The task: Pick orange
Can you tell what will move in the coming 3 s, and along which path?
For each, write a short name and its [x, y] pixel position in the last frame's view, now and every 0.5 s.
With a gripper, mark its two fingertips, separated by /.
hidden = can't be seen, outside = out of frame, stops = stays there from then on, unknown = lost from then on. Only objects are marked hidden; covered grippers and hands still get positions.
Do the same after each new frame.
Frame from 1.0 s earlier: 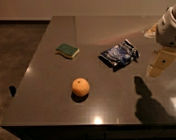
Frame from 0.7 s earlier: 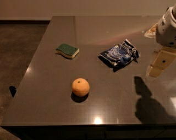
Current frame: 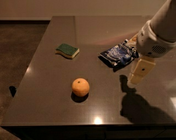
orange: [81, 87] [81, 87] [81, 87] [80, 86] [80, 85] [80, 75] [79, 56]
robot gripper: [131, 85]/[127, 45] [113, 97]/[107, 57] [95, 108]/[88, 68] [86, 103]/[81, 73] [78, 98]/[74, 78] [78, 88]/[74, 69] [76, 68]/[73, 49]

